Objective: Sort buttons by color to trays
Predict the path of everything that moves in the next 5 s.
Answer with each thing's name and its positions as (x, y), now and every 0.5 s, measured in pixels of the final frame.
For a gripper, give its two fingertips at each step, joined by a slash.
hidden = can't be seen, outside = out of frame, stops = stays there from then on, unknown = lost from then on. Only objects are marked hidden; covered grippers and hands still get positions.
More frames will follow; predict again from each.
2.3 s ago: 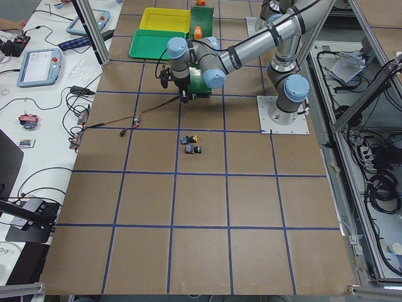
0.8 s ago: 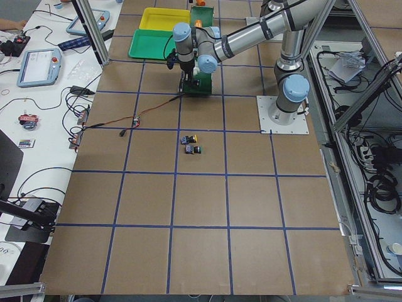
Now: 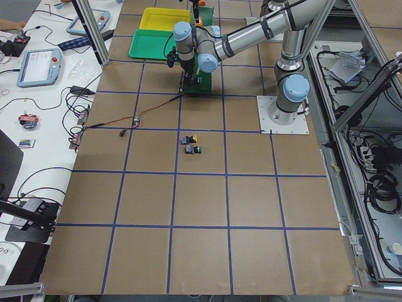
yellow push button: (189, 139) (189, 139) (189, 139) (189, 139) (189, 139) (189, 139) (188, 137) (188, 123) (187, 103) (188, 85) (194, 83)
green push button: (194, 80) (195, 77) hidden hidden hidden (195, 66) (195, 64) (195, 62) (195, 59) (195, 57) (196, 55)
orange cylinder: (199, 22) (199, 21) (199, 20) (199, 18) (199, 16) (199, 14) (199, 12) (199, 10) (200, 8) (200, 7) hidden
robot's left gripper: (190, 86)/(192, 73) (187, 93)/(188, 81) (188, 122)/(186, 108) (188, 136)/(185, 123) (189, 141)/(187, 127) (190, 143)/(187, 130) (188, 141)/(187, 134) (184, 135)/(183, 128) (182, 111)/(181, 105) (188, 87)/(188, 81) (194, 87)/(194, 81)

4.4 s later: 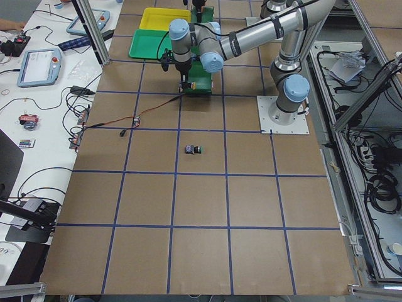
yellow push button: (187, 86) (193, 83) (194, 82) (195, 80) (196, 78) hidden hidden hidden (197, 67) (197, 65) (197, 62)
green push button: (195, 57) (196, 55) (196, 53) (196, 51) (197, 49) (197, 46) (197, 44) (197, 42) (197, 40) (197, 37) (197, 35)
orange cylinder: (200, 7) hidden hidden hidden (209, 1) (211, 1) stops
robot's left gripper: (186, 90)/(186, 84) (193, 86)/(193, 81) (194, 86)/(194, 80) (194, 86)/(193, 77) (188, 82)/(188, 69) (185, 104)/(183, 90) (193, 134)/(191, 119) (188, 148)/(189, 133) (185, 154)/(187, 139) (186, 154)/(188, 142) (185, 149)/(186, 143)
robot's right gripper: (198, 27)/(198, 20) (200, 29)/(199, 22) (204, 32)/(203, 26) (203, 31)/(203, 27) (190, 20)/(190, 16) (180, 12)/(179, 9) (179, 14)/(178, 10) (180, 14)/(179, 8) (186, 9)/(185, 4) (196, 9)/(195, 3) (198, 21)/(197, 15)

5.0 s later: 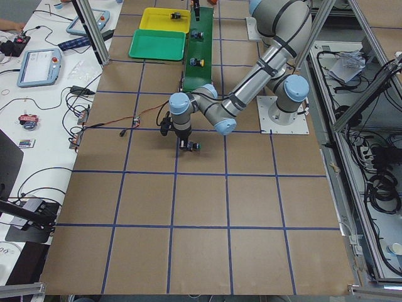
yellow push button: (197, 62) hidden hidden hidden hidden hidden hidden hidden (198, 44) (198, 43) (198, 41)
green push button: (192, 147) (186, 121) (180, 95) (184, 82) (188, 81) (191, 83) (192, 81) (192, 79) (193, 77) (193, 75) (193, 73)
green push button: (197, 35) hidden hidden hidden hidden (190, 24) (185, 28) (178, 33) (171, 38) stops
robot's left gripper: (186, 150)/(186, 143) (177, 126)/(178, 120) (173, 99)/(174, 93) (178, 86)/(178, 80) (183, 85)/(183, 80) (186, 88)/(186, 83) (187, 86)/(187, 77) (188, 82)/(189, 70) (187, 62)/(187, 49) (198, 51)/(198, 39) (205, 57)/(204, 44)
robot's right gripper: (198, 21)/(197, 15) (196, 25)/(196, 17) (196, 26)/(196, 18) (198, 29)/(198, 22) (199, 31)/(199, 26) (195, 28)/(195, 24) (178, 26)/(178, 22) (170, 30)/(170, 27) (170, 32)/(171, 25) (175, 25)/(175, 18) (186, 17)/(185, 10)

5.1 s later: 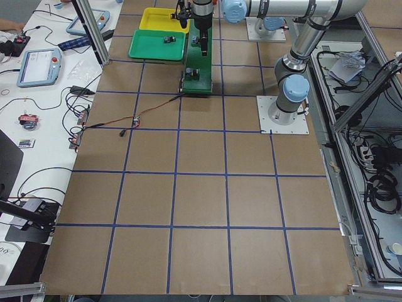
yellow push button: (199, 40) (199, 38) (199, 35) (199, 33) (199, 31) hidden hidden hidden hidden hidden hidden
green push button: (193, 72) (193, 69) (193, 66) (193, 64) (193, 61) (194, 59) (194, 57) (194, 54) (195, 52) (195, 49) (195, 47)
robot's right gripper: (190, 18)/(189, 11) (198, 20)/(198, 12) (200, 21)/(200, 13) (199, 20)/(199, 13) (197, 20)/(197, 12) (197, 21)/(197, 13) (197, 25)/(198, 17) (197, 27)/(198, 19) (196, 27)/(197, 22) (192, 25)/(192, 21) (175, 20)/(175, 16)

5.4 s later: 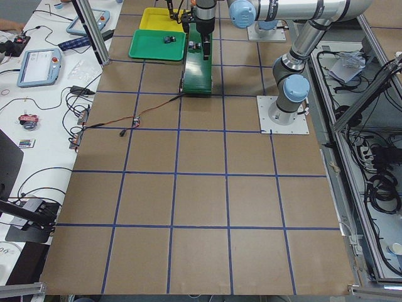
green push button: (195, 45) (195, 43) (195, 41) (195, 39) (195, 37) (195, 35) (196, 33) (196, 31) hidden hidden hidden
robot's right gripper: (172, 18)/(171, 15) (172, 19)/(171, 13) (176, 11)/(174, 3) (188, 8)/(187, 1) (197, 15)/(196, 9) (198, 22)/(197, 15) (198, 23)/(197, 16) (197, 27)/(197, 20) (196, 29)/(196, 22) stops

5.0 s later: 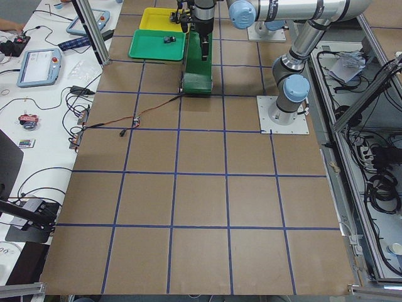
green push button: hidden hidden hidden (170, 33) (169, 36) (168, 40) (167, 44) stops
robot's right gripper: (196, 30)/(196, 24) (195, 28)/(195, 24) (186, 25)/(186, 22) (171, 34)/(171, 30) (169, 37)/(168, 33) (169, 37)/(168, 33) (172, 28)/(171, 23) (187, 3)/outside outside stops

